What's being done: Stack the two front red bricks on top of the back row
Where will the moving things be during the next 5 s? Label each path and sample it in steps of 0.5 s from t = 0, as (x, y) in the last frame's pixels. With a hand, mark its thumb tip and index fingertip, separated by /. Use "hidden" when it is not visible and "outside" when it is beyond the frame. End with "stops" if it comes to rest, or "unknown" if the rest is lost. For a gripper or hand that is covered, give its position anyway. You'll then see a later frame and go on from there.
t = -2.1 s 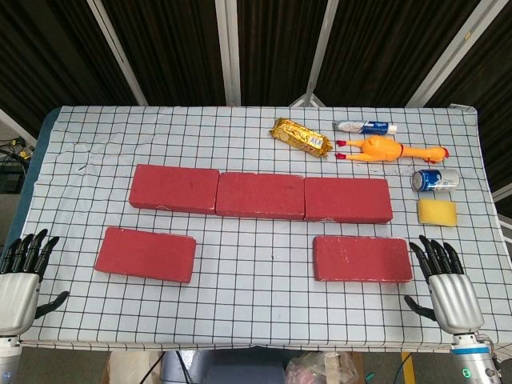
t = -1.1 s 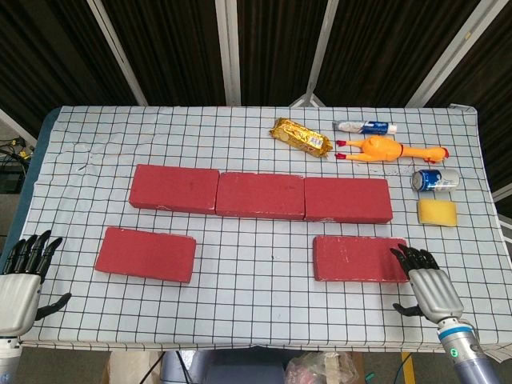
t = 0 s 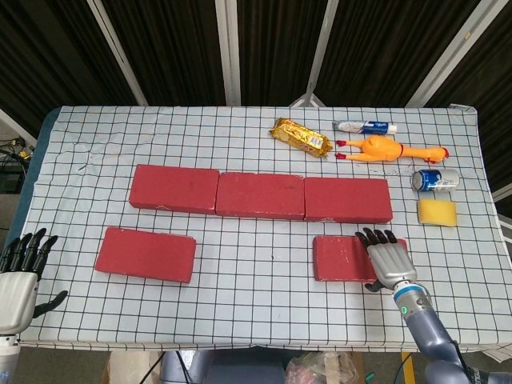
red brick: (362, 259) (362, 259) (362, 259) (363, 258) (366, 257) (375, 235) (362, 209) (327, 196) (310, 194) (307, 190) (309, 189)
left robot hand: (66, 293)/(56, 238) (65, 292)/(55, 237) (66, 291)/(56, 236) (67, 291)/(57, 236) (68, 291)/(57, 236) (66, 290)/(55, 234) (67, 289)/(57, 234) (66, 287)/(55, 233) (64, 286)/(52, 231) (61, 284)/(48, 230) (61, 283)/(47, 229)
right robot hand: (366, 286)/(357, 234) (364, 285)/(355, 234) (365, 282)/(357, 231) (367, 281)/(359, 232) (370, 279)/(362, 232) (378, 260)/(375, 209) (362, 234)/(361, 183) (326, 219)/(326, 170) (310, 216)/(309, 167) (307, 212)/(305, 162) (309, 210)/(307, 160)

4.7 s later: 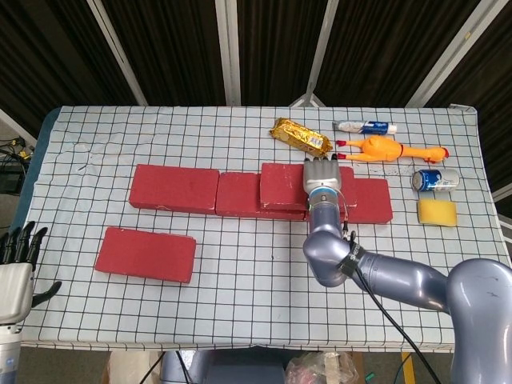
left robot hand: (60, 283)/(46, 229) (62, 283)/(48, 229) (63, 283)/(50, 229) (64, 283)/(51, 230) (63, 283)/(51, 230) (63, 283)/(50, 230) (63, 284)/(50, 230) (62, 284)/(49, 229) (63, 284)/(50, 229) (73, 287)/(64, 232) (94, 292)/(94, 235)
right robot hand: (308, 210)/(306, 159) (309, 211)/(307, 161) (310, 213)/(308, 163) (309, 214)/(308, 165) (307, 215)/(307, 166) (307, 214)/(308, 164) (306, 214)/(307, 163) (305, 213)/(305, 162) (314, 208)/(316, 155) (351, 231)/(353, 174) (389, 275)/(396, 217)

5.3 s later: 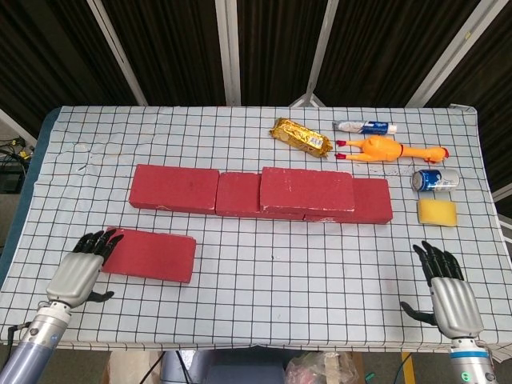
red brick: (146, 254) (146, 254) (146, 254) (146, 254) (146, 254) (146, 251) (156, 247) (160, 208) (173, 182) (187, 179) (200, 181)
left robot hand: (112, 294)/(122, 236) (134, 282)/(151, 228) (137, 278)/(156, 227) (137, 278)/(155, 228) (135, 277)/(154, 228) (134, 274)/(152, 226) (144, 268)/(161, 221) (149, 231)/(162, 183) (163, 205)/(175, 158) (177, 199)/(189, 154) (190, 200)/(202, 155)
right robot hand: (402, 303)/(414, 246) (404, 306)/(416, 248) (404, 305)/(417, 247) (404, 306)/(416, 249) (402, 306)/(415, 250) (402, 307)/(414, 250) (404, 306)/(417, 250) (412, 299)/(427, 244) (417, 294)/(436, 238) (419, 292)/(439, 238) (424, 291)/(446, 238)

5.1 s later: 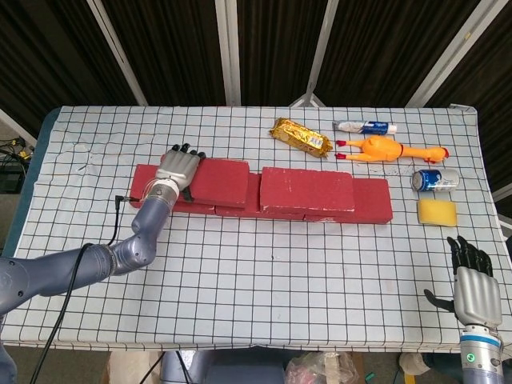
red brick: (202, 182) (208, 183) (212, 184) (215, 186) stops
left robot hand: (192, 201)/(205, 156) (198, 201)/(210, 157) (202, 203)/(215, 158) (206, 204)/(219, 159) (208, 204)/(219, 159) (208, 204)/(218, 159) (207, 205)/(216, 160) (208, 205)/(217, 159) stops

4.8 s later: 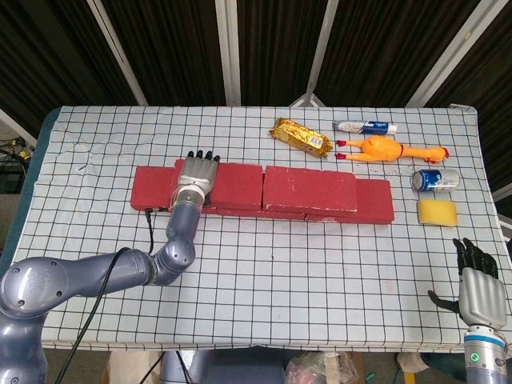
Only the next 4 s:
left robot hand: (209, 205)/(218, 157) (211, 206)/(220, 156) (181, 201)/(193, 148) (144, 220)/(155, 176) (146, 228)/(158, 185) (155, 229)/(166, 186) (159, 229)/(171, 186) (158, 228)/(169, 184) (154, 228)/(166, 182)

